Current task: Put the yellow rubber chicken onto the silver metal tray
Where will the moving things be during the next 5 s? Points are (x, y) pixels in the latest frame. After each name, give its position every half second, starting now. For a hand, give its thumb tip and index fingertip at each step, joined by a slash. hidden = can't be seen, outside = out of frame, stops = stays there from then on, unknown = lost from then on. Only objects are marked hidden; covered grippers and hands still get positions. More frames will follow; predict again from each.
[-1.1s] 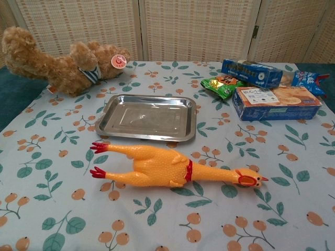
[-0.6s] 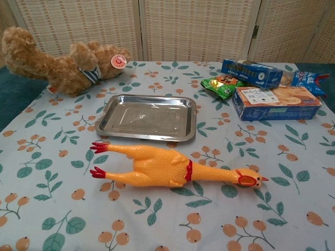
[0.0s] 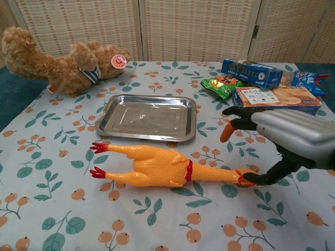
yellow rubber chicken: (172, 169) (172, 169) (171, 171) (162, 144) (133, 135) (109, 129) (100, 130) (101, 129) (102, 128) (104, 132) (105, 129)
right robot hand: (244, 176)/(222, 140) (210, 188)/(197, 160) (212, 182)/(209, 166) (198, 151)/(196, 137) (170, 137)/(168, 122) (149, 131)/(147, 114) (145, 129)/(142, 113) (148, 127)/(146, 111) (151, 126)/(149, 110) (152, 125)/(151, 109) (153, 123)/(152, 108)
left robot hand: outside outside outside outside (9, 162)/(51, 100) (48, 167)/(82, 111) (74, 154)/(93, 112) (81, 145)/(93, 111) (82, 145)/(93, 111) (82, 158)/(99, 114) (82, 154)/(102, 110)

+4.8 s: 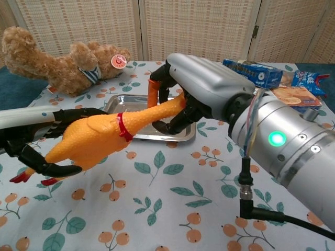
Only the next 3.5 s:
yellow rubber chicken: (107, 133) (103, 124) (103, 118) (115, 126) (144, 100) (164, 88) (145, 104) (153, 113)
right robot hand: (153, 124)/(152, 109) (153, 122)/(153, 106) (156, 120)/(155, 104) (164, 121)/(163, 105) (184, 101)/(185, 87) (196, 95)/(199, 83) (178, 112)/(180, 102) (178, 122)/(181, 72)
left robot hand: (81, 169)/(107, 115) (85, 132)/(95, 104) (84, 125)/(94, 98) (77, 139)/(99, 89) outside outside outside outside

